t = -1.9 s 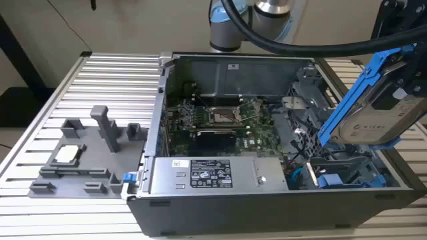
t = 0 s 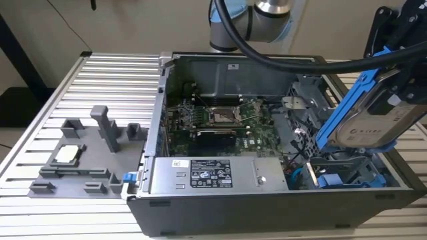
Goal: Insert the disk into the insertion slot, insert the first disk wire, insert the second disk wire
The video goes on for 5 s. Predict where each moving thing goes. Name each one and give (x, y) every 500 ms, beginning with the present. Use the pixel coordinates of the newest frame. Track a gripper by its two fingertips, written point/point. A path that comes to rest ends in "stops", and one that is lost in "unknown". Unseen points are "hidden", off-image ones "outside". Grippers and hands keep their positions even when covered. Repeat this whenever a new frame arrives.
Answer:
hard disk in blue caddy: (380, 106) (379, 107) (378, 109) (377, 111) (377, 113) (376, 114) (375, 116) (376, 119) (376, 121) stops
gripper: (365, 100)/(376, 112) (364, 102)/(374, 114) (363, 103)/(373, 116) (361, 106)/(371, 118) (359, 108)/(369, 120) (358, 110)/(367, 122) (358, 112)/(368, 124) (361, 114)/(370, 127) (361, 116)/(370, 128) stops

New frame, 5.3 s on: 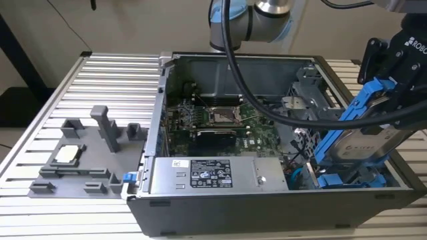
hard disk in blue caddy: (375, 125) (374, 126) (372, 129) (370, 132) (369, 133) (368, 135) (367, 136) (366, 138) (365, 140) (363, 142) (361, 145)
gripper: (359, 119)/(368, 132) (358, 121)/(367, 133) (357, 123)/(366, 135) (355, 126)/(364, 138) (354, 129)/(363, 141) (354, 130)/(362, 142) (353, 131)/(361, 143) (351, 131)/(359, 143) (351, 133)/(359, 145) (349, 135)/(356, 147) (346, 139)/(353, 151)

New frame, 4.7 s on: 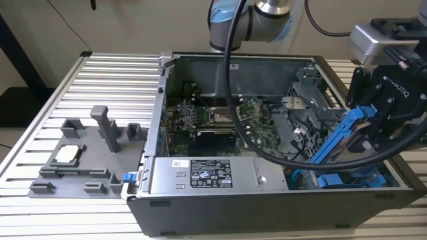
hard disk in blue caddy: (363, 143) (360, 146) (358, 149) (356, 152) (355, 154) (346, 167) (341, 176) stops
gripper: (347, 137)/(355, 149) (345, 140)/(352, 152) (342, 144)/(349, 155) (340, 147)/(346, 159) (338, 148)/(345, 160) (338, 149)/(344, 160) (337, 146)/(346, 162) (339, 144)/(348, 161) (344, 139)/(354, 156) (350, 133)/(361, 149) (353, 131)/(365, 148)

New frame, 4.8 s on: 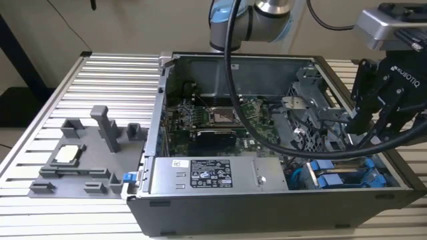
gripper: (352, 131)/(363, 147) (359, 131)/(371, 147) (364, 130)/(377, 146) (362, 129)/(375, 144) (364, 127)/(377, 142) (362, 125)/(376, 140) (360, 123)/(373, 137) stops

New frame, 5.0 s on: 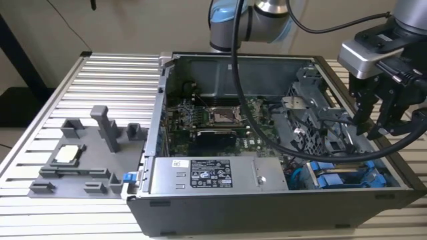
gripper: (358, 122)/(372, 136) (357, 122)/(371, 135) (357, 122)/(371, 135) (360, 125)/(367, 132) (361, 127)/(366, 131) (361, 127)/(366, 131) (361, 127)/(365, 131) stops

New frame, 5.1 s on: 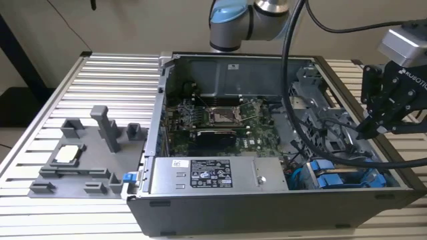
gripper: (363, 130)/(367, 135) (364, 133)/(368, 137) (366, 137)/(370, 142) (368, 142)/(372, 146) (367, 143)/(371, 148) (365, 142)/(369, 147) (364, 143)/(367, 148) (364, 143)/(367, 147) (363, 143)/(366, 148) (361, 144)/(364, 149) (359, 146)/(362, 151)

